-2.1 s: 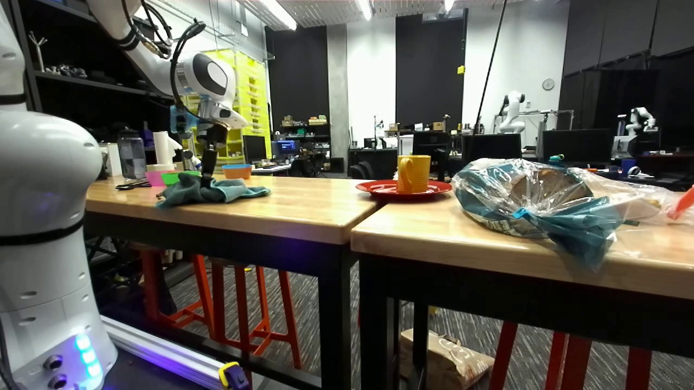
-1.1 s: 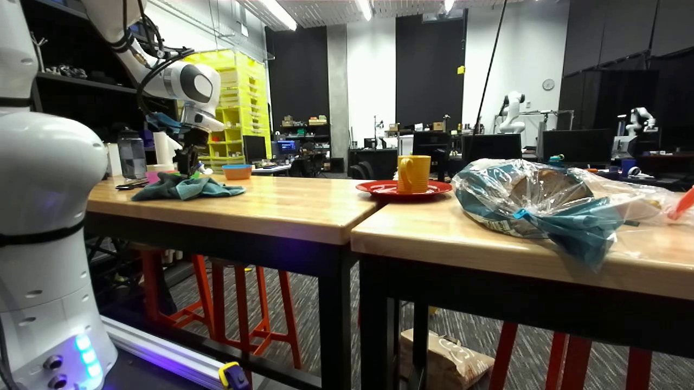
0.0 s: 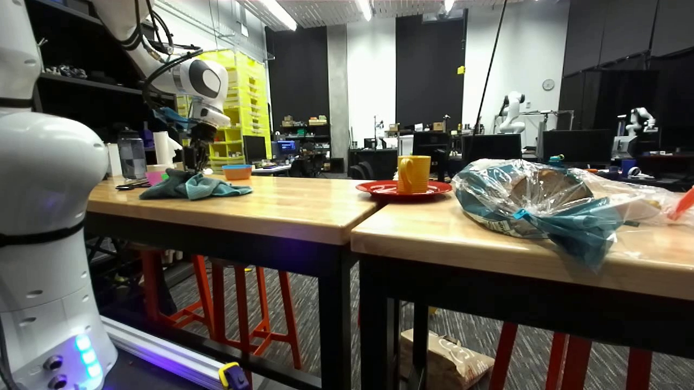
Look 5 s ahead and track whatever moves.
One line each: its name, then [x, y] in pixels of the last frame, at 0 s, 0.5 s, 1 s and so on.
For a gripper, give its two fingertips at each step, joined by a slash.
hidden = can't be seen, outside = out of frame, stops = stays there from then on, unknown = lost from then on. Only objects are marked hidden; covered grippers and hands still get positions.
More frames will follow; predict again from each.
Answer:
teal cloth towel: [193, 186] [208, 181] [233, 178] [259, 174] [286, 170] [311, 171] [320, 175] [318, 176] [304, 176] [289, 175] [275, 176]
gripper: [191, 183]/[191, 184] [210, 169]/[210, 169] [236, 165]/[235, 165] [262, 156]/[261, 156] [289, 155]/[288, 156] [318, 156]/[317, 157] [321, 165]/[319, 165] [314, 170]/[313, 170] [294, 176]/[292, 176] [276, 183]/[275, 183] [263, 183]/[262, 183]

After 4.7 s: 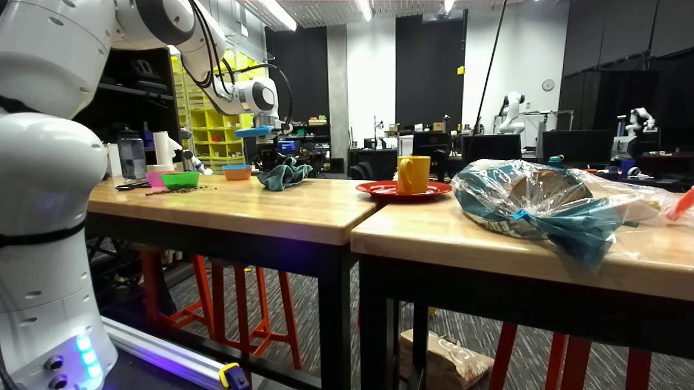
teal cloth towel: [283, 175] [269, 177] [247, 178] [228, 178] [213, 178] [208, 179] [209, 179] [211, 179] stops
gripper: [271, 183]/[269, 183] [256, 184]/[254, 184] [235, 186]/[233, 186] [215, 187]/[213, 187] [198, 187]/[196, 187] stops

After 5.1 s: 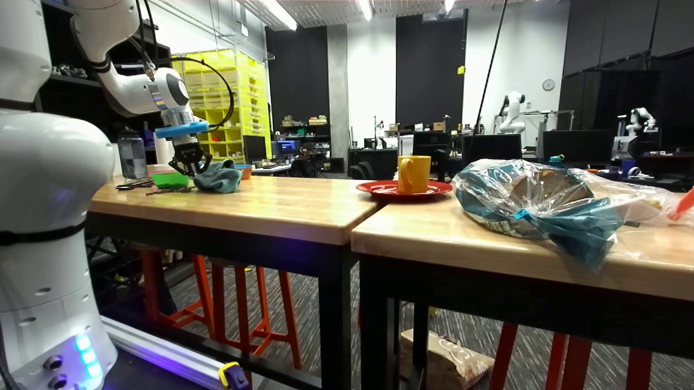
teal cloth towel: [218, 179] [238, 178] [230, 179] [205, 182] [184, 183] [177, 181] [181, 175] [187, 165] [194, 155] [227, 148] [259, 141]
gripper: [202, 186]/[199, 187] [222, 178]/[220, 179] [215, 174]/[214, 175] [190, 179]/[189, 179] [171, 179]/[171, 180] [171, 169]/[171, 169] [179, 165]/[180, 165] [181, 154]/[182, 154] [193, 136]/[193, 137] [210, 119]/[210, 119] [251, 115]/[251, 116]

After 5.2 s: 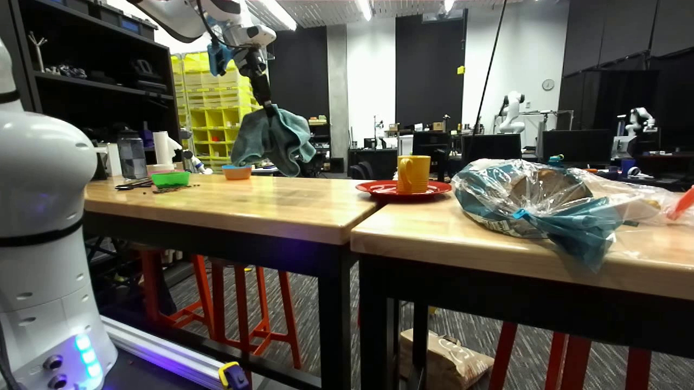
teal cloth towel: [272, 139] [285, 151] [297, 164] [307, 175] [310, 181] [312, 183] stops
gripper: [273, 118]/[272, 119] [312, 138]/[311, 139] [309, 149]/[308, 149] [316, 158]/[316, 158] [320, 165]/[320, 165] [326, 164]/[326, 165] [327, 163]/[327, 164] [324, 149]/[324, 150] [307, 137]/[305, 139] [286, 134]/[277, 137] [271, 134]/[254, 138]

